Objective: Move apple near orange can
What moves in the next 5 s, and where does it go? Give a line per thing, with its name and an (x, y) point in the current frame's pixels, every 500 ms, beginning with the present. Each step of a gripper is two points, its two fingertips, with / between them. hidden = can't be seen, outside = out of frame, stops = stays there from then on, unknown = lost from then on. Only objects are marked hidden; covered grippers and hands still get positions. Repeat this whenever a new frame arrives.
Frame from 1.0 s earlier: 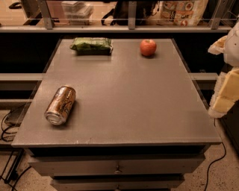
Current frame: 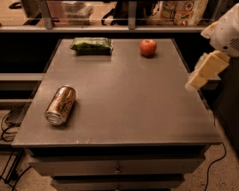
robot gripper: (190, 88)/(203, 34) (179, 79)/(193, 36) (169, 71)/(183, 38) (160, 64)/(174, 39) (155, 60)/(168, 38) (150, 57)/(161, 37) (147, 55)/(157, 37) (144, 54)/(153, 38) (140, 52)/(150, 39) (138, 53)/(147, 39) (134, 54)/(143, 41)

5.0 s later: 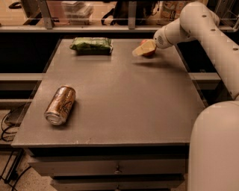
red apple: (148, 48) (144, 48) (141, 47) (136, 49) (132, 50) (124, 55) (110, 66) (106, 69) (97, 73) (91, 80) (88, 85)
robot gripper: (134, 54)/(143, 41) (135, 51)/(141, 42) (133, 50)/(138, 41) (129, 52)/(134, 42) (125, 55)/(129, 43) (119, 61)/(122, 47) (107, 74)/(108, 57) (103, 77)/(104, 60) (96, 82)/(95, 64) (90, 90)/(87, 70) (87, 95)/(84, 74)

